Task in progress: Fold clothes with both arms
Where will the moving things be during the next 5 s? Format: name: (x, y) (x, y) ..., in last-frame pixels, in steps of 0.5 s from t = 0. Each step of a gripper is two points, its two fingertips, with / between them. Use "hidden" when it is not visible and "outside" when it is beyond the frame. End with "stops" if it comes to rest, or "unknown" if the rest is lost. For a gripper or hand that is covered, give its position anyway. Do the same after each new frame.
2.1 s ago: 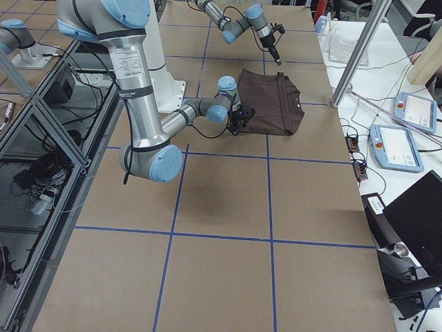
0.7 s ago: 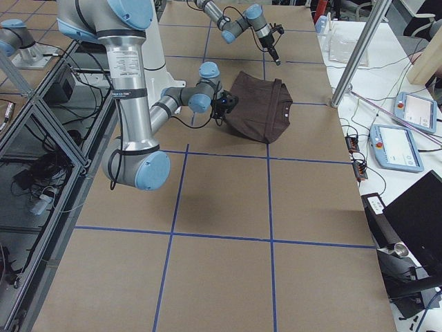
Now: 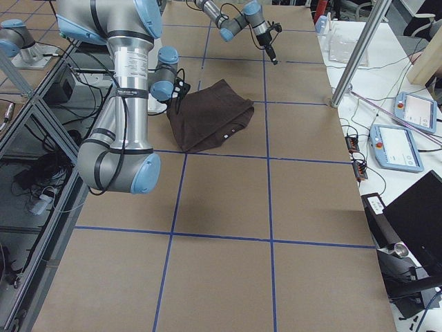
dark brown shirt: (209, 116) (206, 117) (204, 118) (201, 119) (201, 119) (201, 119) (202, 118) (207, 115) (212, 112) (237, 103) (250, 99)
robot's left gripper: (273, 63)/(275, 66) (264, 65)/(266, 67) (249, 67)/(253, 69) (224, 77)/(227, 81) (220, 78)/(223, 83) (218, 80)/(220, 84) (214, 81)/(215, 85) (211, 83)/(212, 85) (223, 79)/(223, 79) (264, 70)/(264, 70) (289, 74)/(290, 75)
robot's right gripper: (167, 104)/(167, 104) (164, 104)/(160, 109) (200, 94)/(190, 106) (224, 91)/(213, 104) (227, 96)/(216, 108) (227, 96)/(216, 108) (228, 95)/(217, 108) (228, 93)/(217, 106) (229, 92)/(219, 105) (236, 90)/(225, 104) (242, 88)/(231, 102)

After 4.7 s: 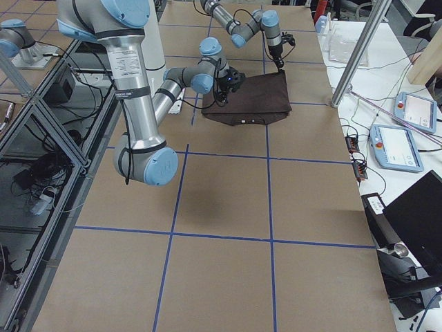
robot's left gripper: (279, 73)/(279, 73) (287, 70)/(289, 73) (268, 56)/(271, 57) (267, 52)/(269, 53) stops
robot's right gripper: (238, 89)/(227, 102) (245, 89)/(235, 102) (242, 96)/(236, 108) (229, 98)/(227, 108) (226, 102)/(225, 111) (227, 103)/(226, 112) (226, 106)/(225, 114) (227, 109)/(226, 117) (226, 115)/(226, 124) (227, 125)/(228, 134) (226, 124)/(228, 133)

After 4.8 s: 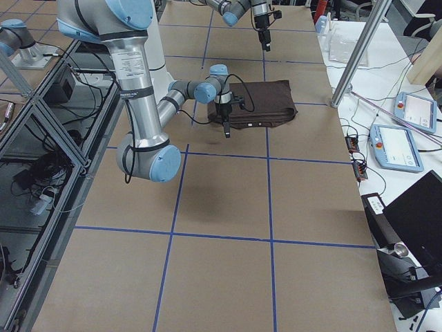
robot's right gripper: (226, 128)/(228, 137) (224, 113)/(225, 123) (220, 108)/(221, 115) (215, 110)/(216, 115) (215, 114)/(215, 114) (216, 116)/(216, 117) (215, 124)/(215, 124) (213, 125)/(213, 127) (213, 114)/(213, 120) (219, 109)/(213, 118) (223, 113)/(215, 122)

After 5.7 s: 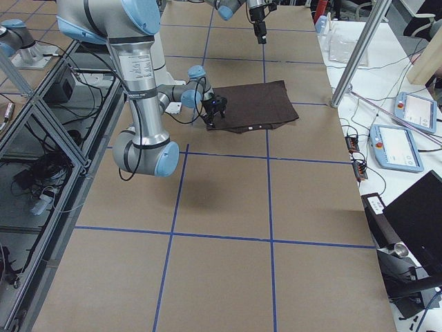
robot's left gripper: (260, 45)/(264, 46) (260, 45)/(264, 46) (260, 46)/(263, 46) (260, 46)/(263, 46) (260, 46)/(263, 46) (259, 45)/(263, 46) (245, 46)/(250, 46) (222, 67)/(230, 68) (210, 78)/(217, 80) (201, 83)/(207, 86) (202, 87)/(204, 88)
robot's right gripper: (223, 118)/(214, 127) (224, 117)/(215, 125) (223, 120)/(215, 129) (222, 124)/(217, 128) (220, 124)/(219, 124) (216, 118)/(215, 118) (211, 115)/(210, 116) stops

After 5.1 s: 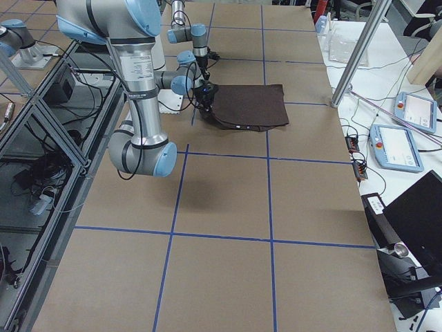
dark brown shirt: (245, 107) (244, 106) (244, 105) (246, 103) (251, 103) (257, 105) (262, 107) (264, 108) stops
robot's left gripper: (202, 87)/(204, 88) (201, 86)/(201, 86) (200, 68)/(200, 68) (236, 59)/(236, 59) (254, 65)/(254, 65) (281, 73)/(282, 74) (282, 65)/(286, 67) (277, 68)/(280, 69) (276, 82)/(276, 82) (277, 89)/(277, 89) (283, 87)/(283, 87)
robot's right gripper: (211, 113)/(210, 113) (211, 112)/(210, 112) (207, 101)/(207, 102) (235, 96)/(235, 96) (260, 102)/(260, 102) (286, 108)/(283, 112) (305, 97)/(296, 109) (293, 94)/(285, 107) (285, 93)/(277, 106) (277, 99)/(270, 111) (279, 108)/(274, 119)

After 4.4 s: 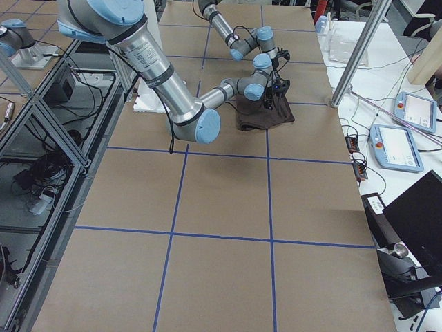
dark brown shirt: (264, 108) (266, 109) (273, 115) (279, 120) stops
robot's left gripper: (276, 88)/(276, 88) (280, 89)/(280, 89) (299, 73)/(299, 73) (308, 55)/(308, 55) (297, 32)/(297, 33) (292, 6)/(289, 12) outside/(283, 1) outside/(278, 1) outside/(275, 3) (276, 1)/(275, 6) (276, 5)/(276, 10)
robot's right gripper: (278, 97)/(271, 109) (278, 107)/(272, 118) (293, 118)/(287, 128) (311, 129)/(305, 140) (314, 150)/(310, 167) (313, 175)/(315, 196) (305, 178)/(308, 199) (300, 171)/(303, 192) (293, 166)/(296, 186) (291, 164)/(294, 184) (290, 168)/(293, 188)

